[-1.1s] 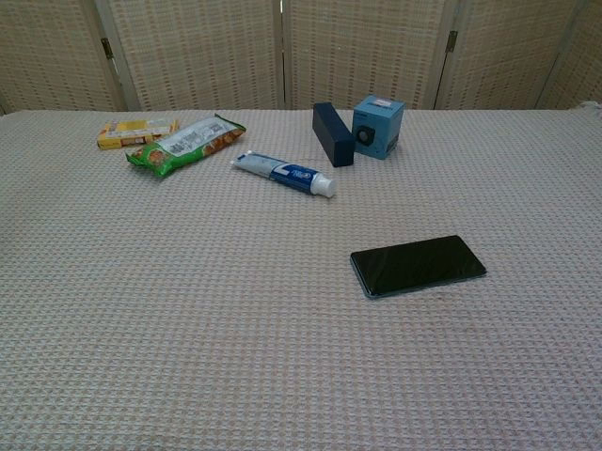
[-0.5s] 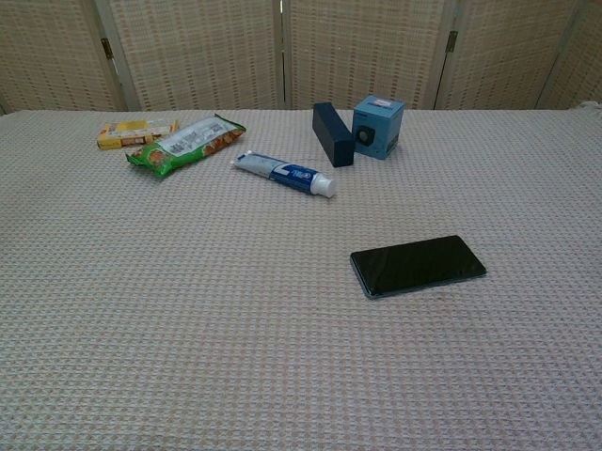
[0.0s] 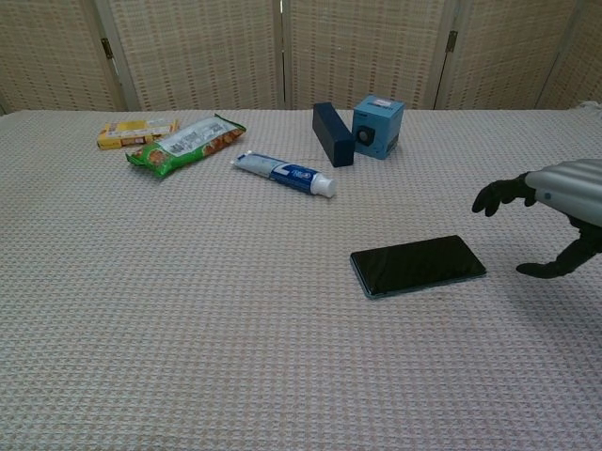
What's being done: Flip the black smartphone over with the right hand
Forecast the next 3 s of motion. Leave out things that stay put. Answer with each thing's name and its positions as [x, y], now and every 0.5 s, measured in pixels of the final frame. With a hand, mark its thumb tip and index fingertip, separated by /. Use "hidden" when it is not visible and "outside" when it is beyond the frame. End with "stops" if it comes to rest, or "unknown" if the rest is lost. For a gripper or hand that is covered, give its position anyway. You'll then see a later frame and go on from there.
smartphone with black screen and teal back: [417, 266] [416, 266] [412, 266] [410, 266] [409, 264] [398, 235] [391, 235]
right robot hand: [517, 269]/[475, 210] [455, 280]/[423, 236] [433, 287]/[402, 247] [429, 283]/[402, 251] [430, 275]/[407, 254] [408, 231]/[387, 215] [448, 183]/[419, 160]

